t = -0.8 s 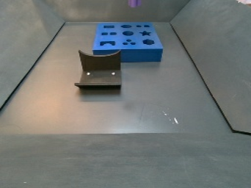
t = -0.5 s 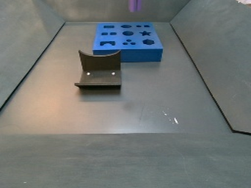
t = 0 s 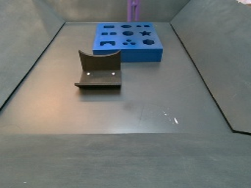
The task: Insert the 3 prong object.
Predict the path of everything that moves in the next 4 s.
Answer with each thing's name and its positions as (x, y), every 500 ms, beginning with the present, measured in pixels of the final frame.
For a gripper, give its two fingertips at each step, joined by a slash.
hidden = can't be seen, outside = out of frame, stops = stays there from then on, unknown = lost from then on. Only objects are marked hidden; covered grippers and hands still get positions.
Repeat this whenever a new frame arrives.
purple three-prong peg: (133, 9) (127, 13) (125, 16) (124, 19) (128, 20) (130, 19) (130, 20) (128, 23) (128, 25)
robot gripper: outside outside outside (118, 4)/(135, 6) (122, 5)/(139, 7) (124, 4)/(141, 6) (124, 5)/(141, 7) (122, 12)/(139, 14) (121, 17)/(138, 19)

